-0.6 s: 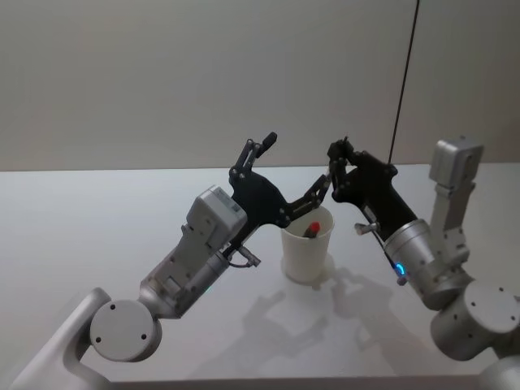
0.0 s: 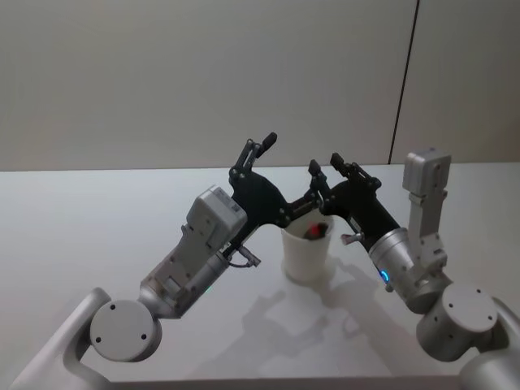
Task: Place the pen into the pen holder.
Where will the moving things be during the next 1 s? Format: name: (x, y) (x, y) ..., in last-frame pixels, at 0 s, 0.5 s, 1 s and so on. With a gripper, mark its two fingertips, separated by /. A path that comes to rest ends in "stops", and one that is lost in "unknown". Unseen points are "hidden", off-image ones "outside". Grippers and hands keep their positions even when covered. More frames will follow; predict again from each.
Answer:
robot's right gripper: (313, 164)/(330, 158) (302, 171)/(339, 159) (300, 174)/(344, 159)

